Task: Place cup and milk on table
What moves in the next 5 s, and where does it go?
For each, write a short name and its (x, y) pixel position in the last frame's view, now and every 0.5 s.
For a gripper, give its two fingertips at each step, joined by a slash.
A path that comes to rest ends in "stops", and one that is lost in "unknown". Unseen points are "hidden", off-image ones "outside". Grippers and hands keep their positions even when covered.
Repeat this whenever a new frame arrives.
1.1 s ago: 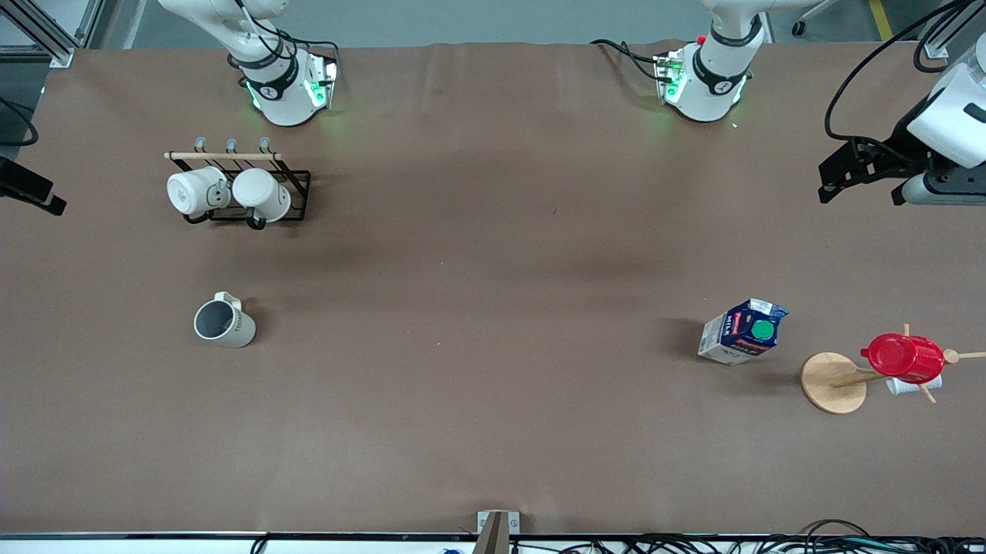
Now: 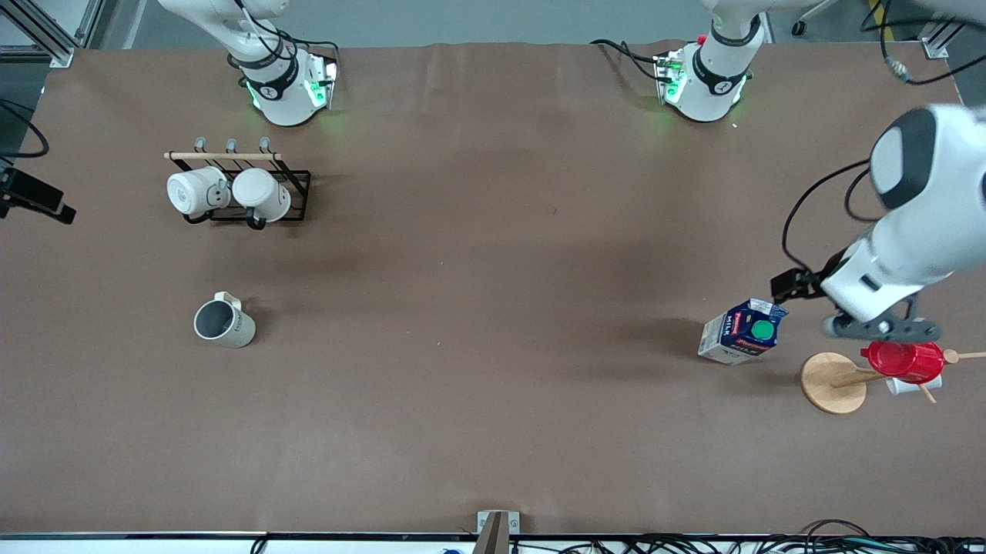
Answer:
grey mug: (225, 322) (225, 322) (225, 322) (225, 322) (226, 321) (244, 314) (304, 294) (392, 286) (446, 299) (458, 301) (465, 301)
blue and white milk carton: (741, 332) (741, 332) (741, 332) (741, 332) (743, 333) (740, 336) (712, 336) (678, 329) (630, 317) (592, 310) (555, 305)
robot's left gripper: (778, 299)/(834, 303) (742, 320)/(792, 327) (740, 320)/(789, 330) (735, 320)/(780, 329) (744, 325)/(766, 330) (749, 324)/(769, 329) (716, 322)/(736, 325) (682, 315)/(702, 316) (633, 302)/(653, 300) (584, 292)/(603, 289) (551, 288)/(569, 285)
robot's right gripper: (9, 212)/(70, 217) (102, 298)/(152, 296) (155, 316)/(199, 309) (177, 321)/(219, 313) (195, 324)/(217, 319) (207, 319)/(209, 318) (277, 294)/(279, 294) (378, 280)/(380, 281) (433, 293)/(435, 293) (450, 293)/(455, 294) (431, 290)/(464, 300)

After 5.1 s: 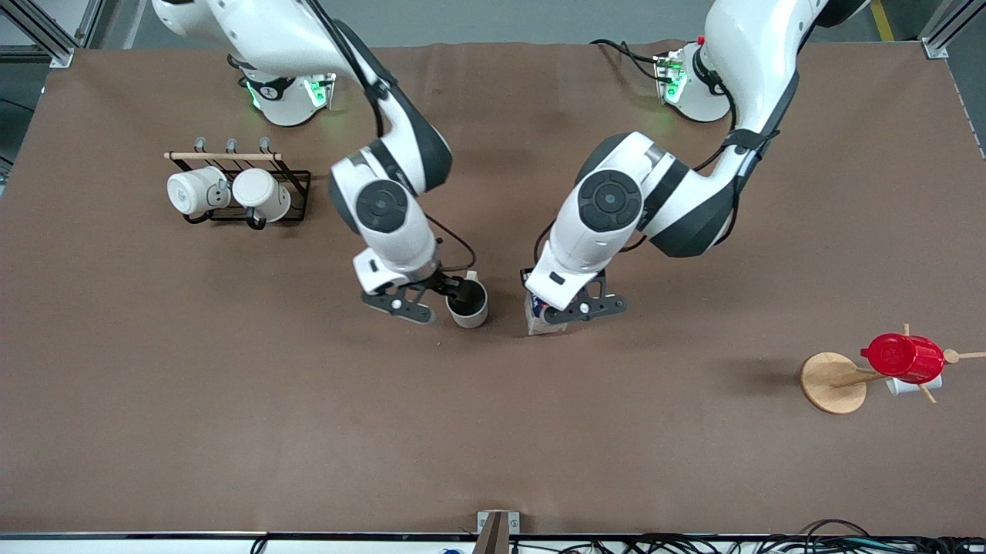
blue and white milk carton: (545, 303) (527, 295) (519, 296) stops
robot's left gripper: (542, 288)/(560, 285) (517, 276)/(535, 274) (511, 280)/(532, 278) (499, 288)/(545, 282) (603, 313)/(657, 300) (766, 272)/(831, 266) (818, 218)/(889, 219) (827, 189)/(897, 192) (816, 178)/(884, 181) stops
robot's right gripper: (414, 285)/(454, 297) (255, 264)/(303, 280) (119, 214)/(173, 227) (51, 201)/(109, 212) (23, 200)/(87, 207) (26, 199)/(93, 204) stops

